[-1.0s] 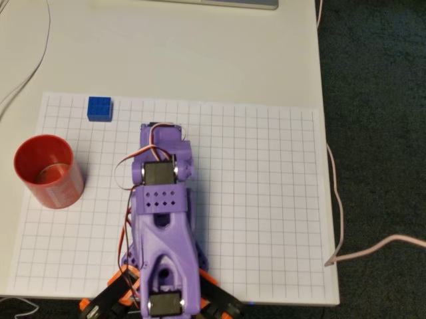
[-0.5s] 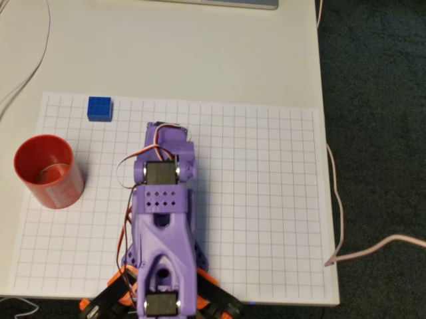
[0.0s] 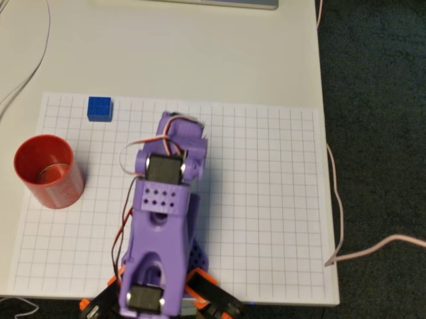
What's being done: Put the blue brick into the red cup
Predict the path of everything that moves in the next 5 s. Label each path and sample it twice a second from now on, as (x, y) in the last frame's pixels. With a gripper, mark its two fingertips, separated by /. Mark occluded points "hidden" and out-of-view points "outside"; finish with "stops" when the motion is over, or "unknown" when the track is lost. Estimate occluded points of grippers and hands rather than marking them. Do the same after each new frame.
blue brick: (100, 109) (100, 109) (100, 109) (100, 109) (100, 109) (103, 109) (112, 106) hidden hidden hidden (51, 172)
gripper: (187, 128)/(187, 128) (154, 98)/(154, 98) (92, 107)/(92, 107) (71, 101)/(71, 101) (91, 114)/(91, 76) (101, 119)/(103, 83) (101, 120)/(101, 105) (102, 75)/(100, 56) (22, 150)/(11, 132) (42, 166)/(30, 150) (49, 167)/(24, 133)

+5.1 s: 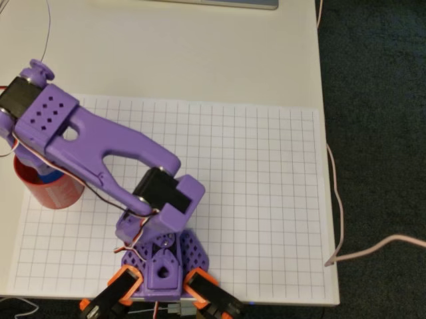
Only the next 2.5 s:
gripper: (48, 166)/(12, 117) (49, 163)/(35, 144) (94, 83)/(94, 83) (172, 63)/(172, 63) (173, 118)/(173, 118) (172, 135)/(172, 135)

